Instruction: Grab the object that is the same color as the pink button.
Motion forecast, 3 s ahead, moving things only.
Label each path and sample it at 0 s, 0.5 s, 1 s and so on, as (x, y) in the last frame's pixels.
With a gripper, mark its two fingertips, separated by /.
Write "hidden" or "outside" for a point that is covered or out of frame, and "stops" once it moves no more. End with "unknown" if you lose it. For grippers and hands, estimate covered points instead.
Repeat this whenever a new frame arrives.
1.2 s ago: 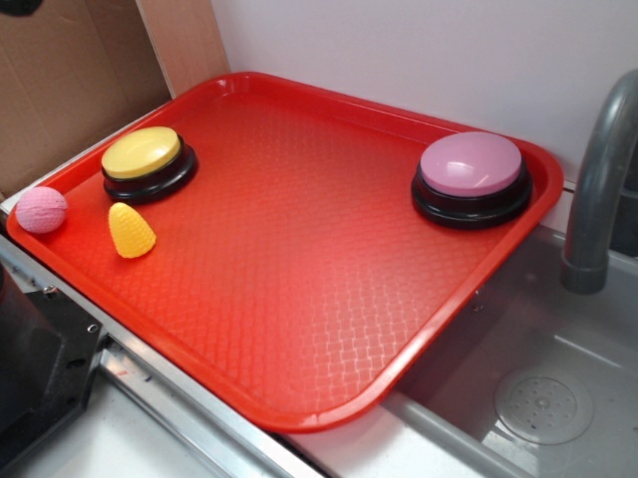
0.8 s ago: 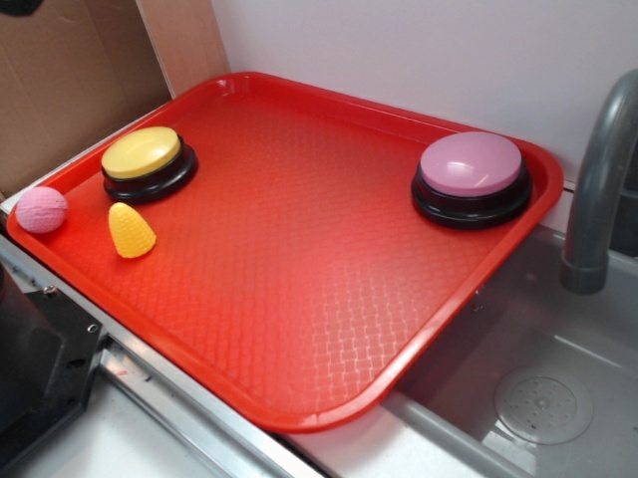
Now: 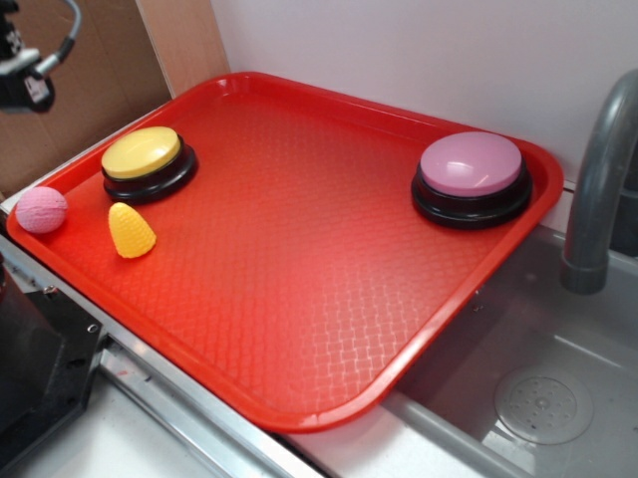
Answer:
pink textured ball: (41, 210) (42, 210) (46, 210) (50, 209) (54, 209) (70, 141) (80, 101)
robot's right gripper: outside/(32, 112) outside/(31, 187) outside/(59, 209) (14, 211)/(68, 212) (22, 209)/(57, 210) (30, 165)/(61, 167) (119, 68)/(149, 68)

